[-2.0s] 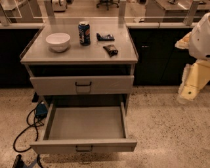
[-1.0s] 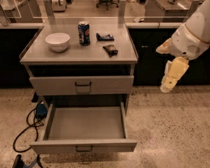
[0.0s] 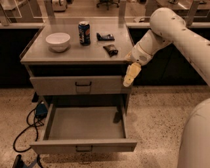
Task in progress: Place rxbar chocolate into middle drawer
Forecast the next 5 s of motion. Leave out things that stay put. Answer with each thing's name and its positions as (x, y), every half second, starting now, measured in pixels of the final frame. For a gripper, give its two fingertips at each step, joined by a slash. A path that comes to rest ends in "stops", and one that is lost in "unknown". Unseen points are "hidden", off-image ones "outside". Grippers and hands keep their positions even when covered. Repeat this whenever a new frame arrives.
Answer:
robot gripper with yellow fingers: (126, 85)/(126, 58) (124, 81)/(121, 56) (120, 80)/(117, 54) (113, 72)/(110, 44) (112, 73)/(109, 45) (106, 68)/(105, 40) (106, 67)/(105, 38) (107, 74)/(103, 46) (107, 80)/(102, 50) (107, 73)/(101, 43) (107, 65)/(101, 37)

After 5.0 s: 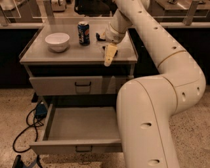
robot gripper with yellow fingers: (107, 65)/(101, 37) (108, 63)/(104, 35) (111, 52)/(115, 26) (111, 50)/(116, 25) (111, 49)/(117, 25) (112, 49)/(119, 26) (114, 49)/(120, 27) (114, 51)/(121, 28) (112, 55)/(119, 34) (109, 58)/(117, 37) (109, 59)/(117, 38)

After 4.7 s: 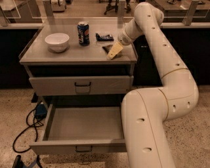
robot gripper with yellow fingers: (109, 58)/(116, 38) (109, 59)/(117, 38) (109, 58)/(115, 41) (109, 52)/(113, 42) (109, 34)/(109, 30) (108, 16)/(107, 13) (108, 11)/(107, 9) (108, 15)/(108, 10) (109, 23)/(114, 13) (112, 31)/(121, 17) (113, 35)/(123, 19)

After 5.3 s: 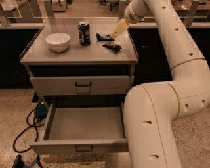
dark brown chocolate rxbar: (112, 47) (112, 47) (112, 47) (112, 47) (112, 47) (112, 47) (112, 47) (112, 47) (108, 49) (110, 50) (123, 49)
robot gripper with yellow fingers: (113, 36)/(123, 19) (111, 44)/(121, 26) (110, 49)/(120, 31) (109, 53)/(118, 34) (107, 58)/(116, 38) (106, 59)/(116, 40) (106, 59)/(116, 40) (106, 58)/(114, 42) (106, 55)/(110, 47) (112, 54)/(113, 49) (126, 52)/(127, 48)

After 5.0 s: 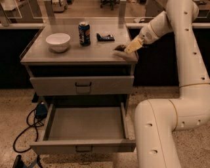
dark brown chocolate rxbar: (123, 49) (120, 54) (118, 55) (120, 57) (120, 57) (119, 44) (116, 36) (116, 38) (115, 52) (112, 65) (112, 75)
robot gripper with yellow fingers: (126, 52)/(127, 48) (123, 57)/(124, 52) (122, 58)/(123, 53) (124, 62)/(125, 57) (124, 62)/(125, 57) (123, 49)/(124, 44) (121, 42)/(122, 37) (121, 44)/(122, 39) (120, 57)/(121, 52) (117, 70)/(118, 65) (117, 81)/(118, 75)

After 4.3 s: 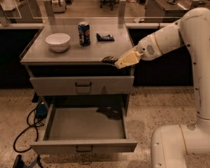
dark brown chocolate rxbar: (112, 61) (112, 72) (112, 82) (113, 94) (116, 102) (116, 102) (112, 108) (108, 115) (109, 115) (109, 116) (109, 117)
robot gripper with yellow fingers: (117, 67)/(118, 61) (117, 77)/(118, 72) (116, 88)/(118, 82) (116, 99)/(118, 93) (118, 107)/(119, 102) (118, 107)/(119, 102) (114, 114)/(115, 108) (110, 120)/(112, 115) (111, 120)/(112, 115) (111, 121)/(113, 116) (111, 122)/(113, 117)

